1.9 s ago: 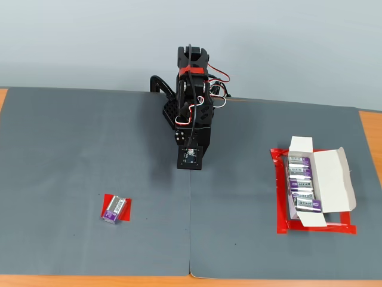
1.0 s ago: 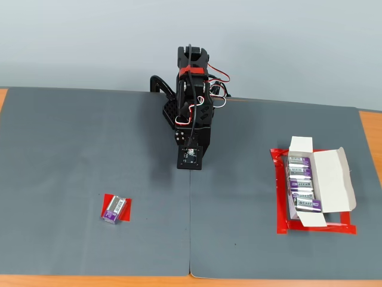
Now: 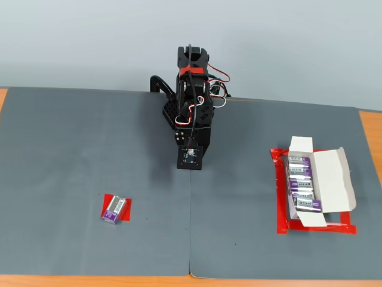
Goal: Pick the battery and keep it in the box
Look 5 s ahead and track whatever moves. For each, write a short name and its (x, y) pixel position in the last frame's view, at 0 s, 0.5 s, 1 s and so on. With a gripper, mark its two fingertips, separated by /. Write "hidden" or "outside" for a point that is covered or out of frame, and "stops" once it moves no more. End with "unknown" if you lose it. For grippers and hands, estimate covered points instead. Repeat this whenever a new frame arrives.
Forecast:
gripper: (191, 169)/(191, 169) (191, 169)/(191, 169) (191, 169)/(191, 169) (191, 173)/(191, 173) (155, 177)/(155, 177) (128, 187)/(128, 187) (120, 199)/(120, 199) (118, 201)/(118, 201) (116, 206)/(98, 197) (121, 212)/(101, 204) (123, 214)/(104, 206)

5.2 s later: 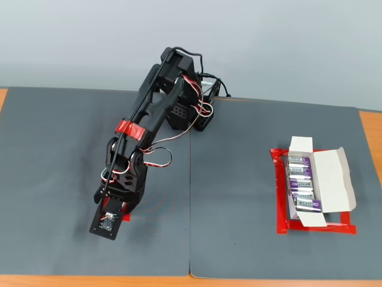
purple and silver 9V battery: (115, 210) (114, 210) (114, 210) hidden (172, 220) (221, 212) (292, 195) (313, 175) (310, 175) (310, 177) (305, 185)
gripper: (123, 216)/(104, 208) (123, 216)/(104, 208) (122, 215)/(115, 212) (118, 215)/(111, 212) (143, 221)/(133, 219) (230, 223)/(221, 225) (297, 194)/(292, 199) (315, 173)/(313, 178) (312, 173)/(310, 178) (312, 176)/(310, 181) (312, 176)/(309, 184)

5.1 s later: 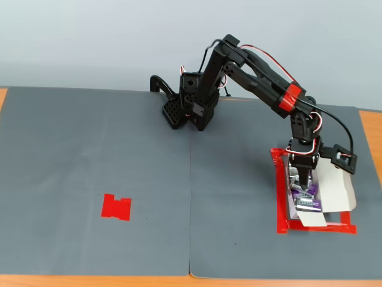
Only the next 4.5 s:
gripper: (312, 176)/(309, 185) (319, 172)/(318, 176) (300, 173)/(300, 174) (231, 173)/(231, 173) (193, 166)/(193, 166) (190, 176)/(190, 176) (189, 177)/(189, 177) (189, 171)/(189, 171) stops

